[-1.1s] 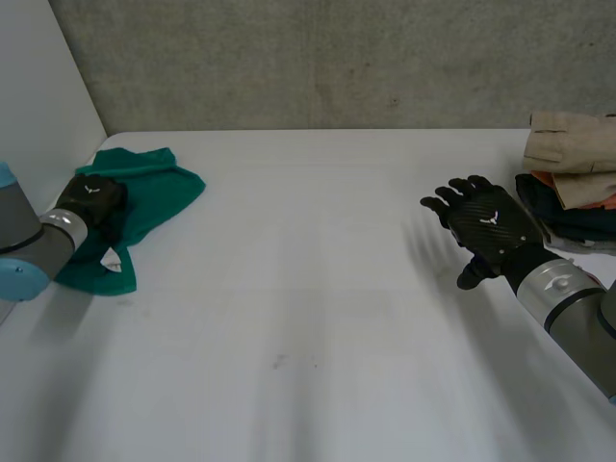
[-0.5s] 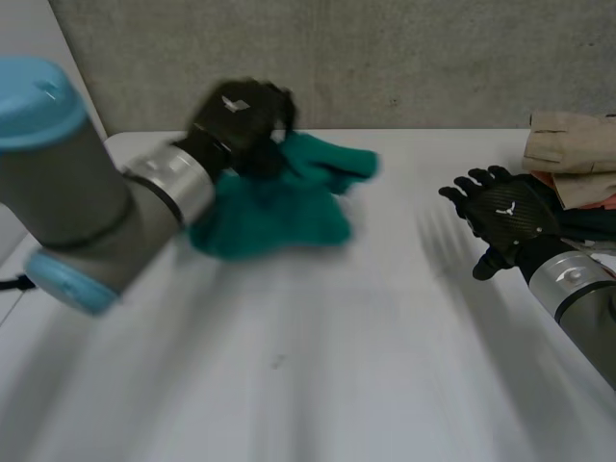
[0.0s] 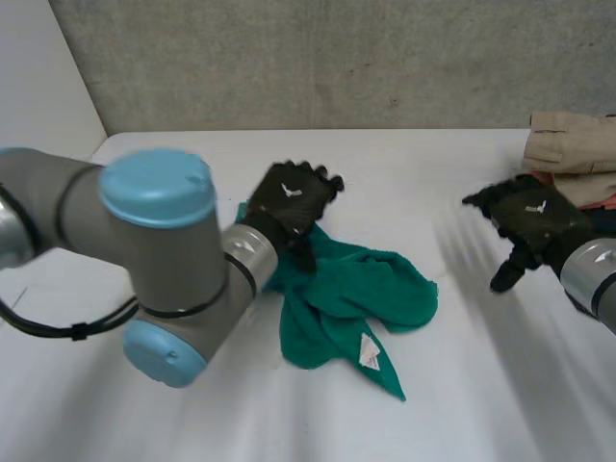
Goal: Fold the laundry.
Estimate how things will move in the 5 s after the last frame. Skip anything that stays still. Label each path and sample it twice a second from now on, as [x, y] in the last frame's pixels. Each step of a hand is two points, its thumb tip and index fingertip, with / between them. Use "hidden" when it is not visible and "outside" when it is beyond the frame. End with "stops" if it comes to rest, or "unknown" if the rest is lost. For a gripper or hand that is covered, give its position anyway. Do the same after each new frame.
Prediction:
green towel: [328, 284] [328, 284] [351, 256] [373, 227] [346, 281] [330, 255] [313, 185] [339, 138] [350, 239] [328, 205] [303, 179]
left robot hand: [308, 269]/[340, 187] [244, 282]/[267, 237] [230, 217]/[245, 187] [216, 151]/[223, 138] [210, 172]/[217, 156] [197, 135]/[207, 119] [179, 88]/[187, 72] [171, 143]/[176, 128] [179, 198]/[185, 182] [184, 120]/[194, 102] [133, 69]/[143, 52]
right robot hand: [495, 288]/[463, 201] [394, 345]/[365, 261] [433, 262]/[403, 199] [472, 179]/[442, 137] [441, 294]/[357, 231] [425, 248]/[390, 182] [395, 197]/[379, 177] [408, 204]/[392, 176] [435, 290]/[408, 220] [421, 303]/[416, 240] [477, 202]/[471, 184]

